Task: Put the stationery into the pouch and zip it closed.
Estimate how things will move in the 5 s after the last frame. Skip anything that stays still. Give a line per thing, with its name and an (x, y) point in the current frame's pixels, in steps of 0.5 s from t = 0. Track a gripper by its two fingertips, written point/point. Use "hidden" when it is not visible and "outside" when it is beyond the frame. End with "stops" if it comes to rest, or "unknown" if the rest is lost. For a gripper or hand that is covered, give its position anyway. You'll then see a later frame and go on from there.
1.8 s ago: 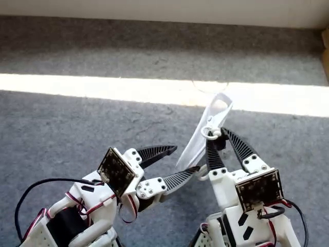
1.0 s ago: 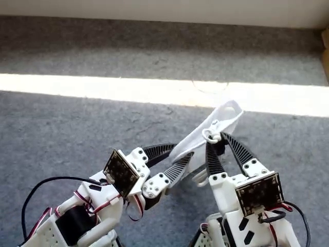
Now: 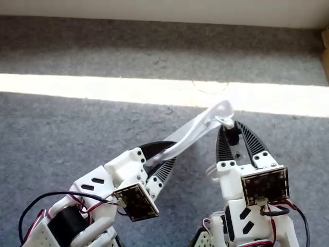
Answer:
translucent white zipper pouch: (191, 133) (185, 131) (180, 130) (180, 130) (181, 130) (181, 130) (183, 130) (187, 131) (191, 132) (176, 122) (158, 113)
left gripper: (178, 143)/(177, 152) (171, 139)/(172, 149) (165, 137)/(168, 147) (165, 137)/(168, 147) (166, 137)/(168, 147) (167, 138)/(169, 147) (169, 138)/(170, 147) (170, 139)/(171, 148) (171, 139)/(172, 149) (156, 129)/(160, 137) (138, 115)/(145, 123)
right gripper: (222, 125)/(235, 121) (255, 117)/(263, 115) (271, 114)/(279, 114) (228, 127)/(250, 123) (223, 124)/(242, 120) (217, 121)/(235, 116) (220, 119)/(236, 114) (234, 118)/(251, 114) (248, 117)/(265, 113) (231, 122)/(261, 117) (216, 125)/(254, 121)

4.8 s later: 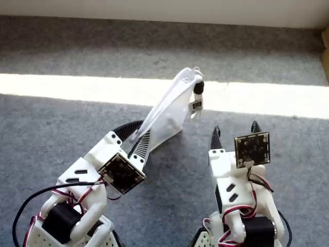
translucent white zipper pouch: (163, 114) (149, 112) (134, 110) (120, 114) (105, 120) (90, 125) stops
left gripper: (145, 120)/(151, 129) (127, 108)/(138, 115) (109, 96)/(124, 101) (95, 100)/(107, 104) (82, 109)/(89, 112) (69, 118)/(71, 119) (74, 131)/(77, 132) (80, 145)/(83, 146) (86, 161)/(89, 161) (90, 172)/(93, 172) (90, 173)/(93, 173)
right gripper: (217, 126)/(255, 120) (216, 125)/(253, 121) (215, 125)/(251, 121) (216, 125)/(243, 122) (219, 125)/(234, 123) (222, 125)/(225, 125) (219, 136)/(222, 136) (215, 149)/(218, 149) (209, 166)/(212, 166) (229, 169)/(232, 170) (237, 175)/(240, 176)

